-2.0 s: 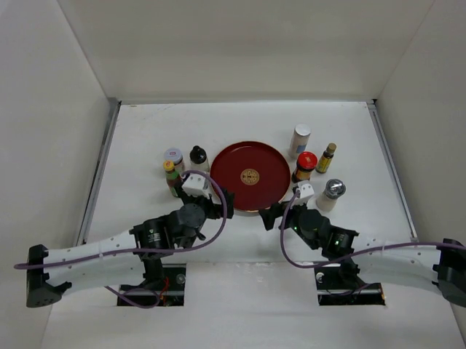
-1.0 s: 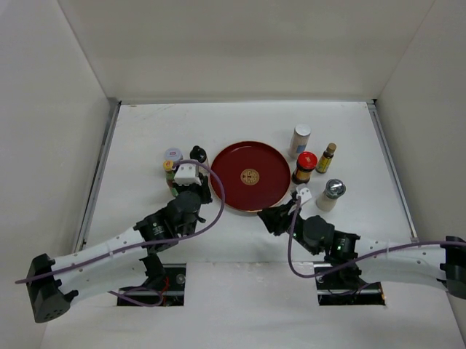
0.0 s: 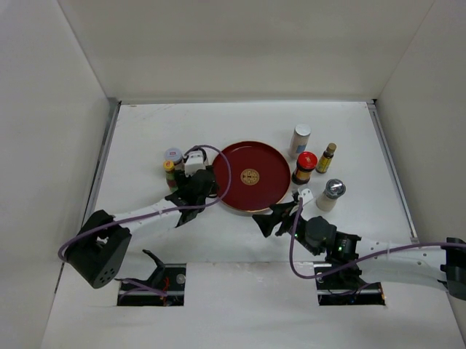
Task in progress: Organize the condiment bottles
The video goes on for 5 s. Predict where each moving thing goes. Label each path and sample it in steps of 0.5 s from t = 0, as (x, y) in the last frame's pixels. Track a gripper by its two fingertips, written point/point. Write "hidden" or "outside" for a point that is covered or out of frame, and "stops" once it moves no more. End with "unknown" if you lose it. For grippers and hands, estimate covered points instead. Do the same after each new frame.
small dark spice bottle: (211, 185) (212, 184) (240, 154) hidden hidden (245, 146) stops
robot's left gripper: (189, 182)/(207, 180) (201, 172)/(212, 171) (234, 141)/(245, 141) (239, 140)/(249, 140) (235, 142)/(254, 143) (197, 151)/(219, 148) (191, 155)/(210, 151) (190, 151)/(206, 147) (218, 151)/(233, 150) (214, 150)/(238, 149) (161, 157)/(186, 149)
robot's right gripper: (253, 215)/(269, 205) (254, 214)/(270, 205) (263, 210)/(268, 208) (263, 210)/(269, 206) (262, 210)/(270, 206) (260, 212)/(273, 204) stops

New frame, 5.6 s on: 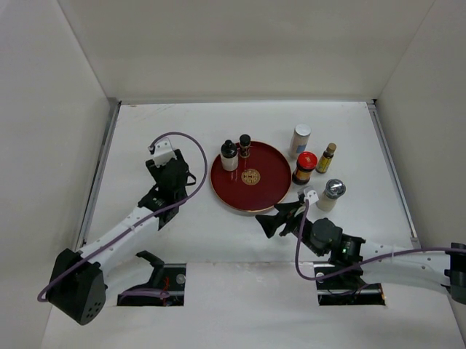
green-label sauce bottle with yellow cap: hidden (195, 178) (241, 164) (248, 160) stops
short jar with white lid: hidden hidden (175, 161) (175, 161) (175, 161) (175, 161) hidden hidden (213, 182) (217, 181) (222, 179)
robot's left gripper: (162, 165)/(176, 161) (181, 162)/(191, 161) (230, 146)/(239, 146) (242, 140)/(251, 140) (230, 142)/(254, 144) (168, 146)/(193, 138) (167, 158)/(188, 151) (167, 157)/(182, 151) (196, 160)/(213, 157) (213, 174)/(230, 175) (214, 173)/(235, 173)
robot's right gripper: (256, 215)/(273, 205) (256, 215)/(273, 205) (256, 215)/(273, 205) (256, 215)/(273, 205) (256, 215)/(273, 205) (257, 214)/(274, 204) (256, 215)/(274, 204) (256, 215)/(273, 205) (259, 213)/(271, 206) (262, 200)/(263, 200) (292, 157)/(318, 161)

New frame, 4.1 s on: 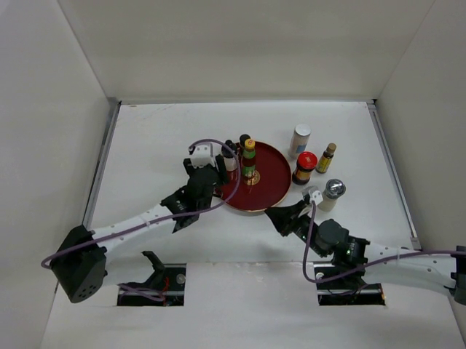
short jar with white lid: (213, 182) (218, 180) (223, 179) stops
dark jar with red lid: (304, 168) (304, 168) (304, 168) (304, 168) (302, 168) (282, 174) (261, 181) (249, 185) stops
white canister with blue label: (299, 141) (299, 141) (299, 141) (299, 141) (299, 141) (299, 141) (299, 141) (299, 141) (299, 141) (300, 142) (285, 147)
robot's left gripper: (205, 165)/(222, 164) (215, 174)/(232, 175) (211, 169)/(237, 169) (189, 173)/(215, 171) (192, 173)/(218, 171) (189, 173)/(215, 170) (184, 173)/(209, 167) (184, 173)/(209, 167) (186, 173)/(210, 168) stops
robot's right gripper: (265, 209)/(267, 208) (263, 190)/(269, 188) (297, 152)/(324, 157) (293, 161)/(318, 164) (296, 162)/(314, 165) (268, 164)/(288, 162) (238, 183)/(257, 177) (262, 147)/(287, 146) (295, 124)/(319, 129) (295, 128)/(311, 130) (276, 123)/(293, 124)

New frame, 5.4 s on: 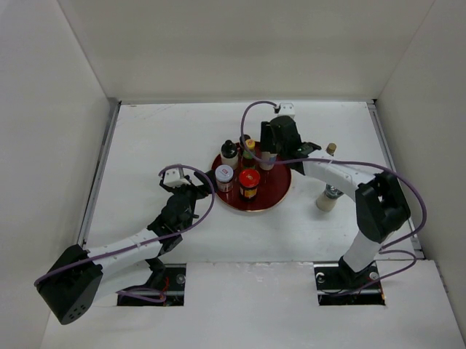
shaker with silver lid: (331, 195) (331, 195) (331, 195) (317, 191) (293, 181) (279, 174) stops
slim yellow-label bottle: (325, 159) hidden (325, 159) (325, 159) (325, 159) (325, 159) (325, 159) (325, 159) (325, 159) (299, 152) (273, 163)
robot's right gripper: (263, 141)/(279, 140) (289, 136)/(314, 140) (322, 174)/(347, 184) (324, 181)/(342, 188) (280, 167)/(298, 169) (272, 161)/(292, 161) (305, 134)/(330, 142) (327, 146)/(343, 152) (328, 144)/(336, 147) (315, 132)/(324, 134) (269, 148)/(278, 148)

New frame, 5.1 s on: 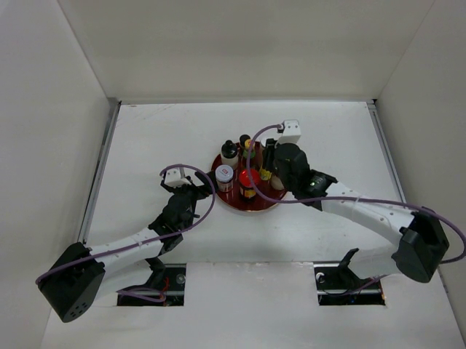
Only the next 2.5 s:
slim yellow-label bottle: (267, 167) (259, 171) stops
robot's left gripper: (189, 175)/(213, 170) (189, 175)/(213, 170) (189, 175)/(213, 170) (189, 173)/(215, 168) (177, 176)/(202, 167) (171, 172)/(197, 160)
robot's right gripper: (264, 151)/(273, 150) (253, 157)/(261, 156) (255, 143)/(278, 143) (299, 161)/(323, 167) (317, 176)/(337, 189) (316, 180)/(335, 192)

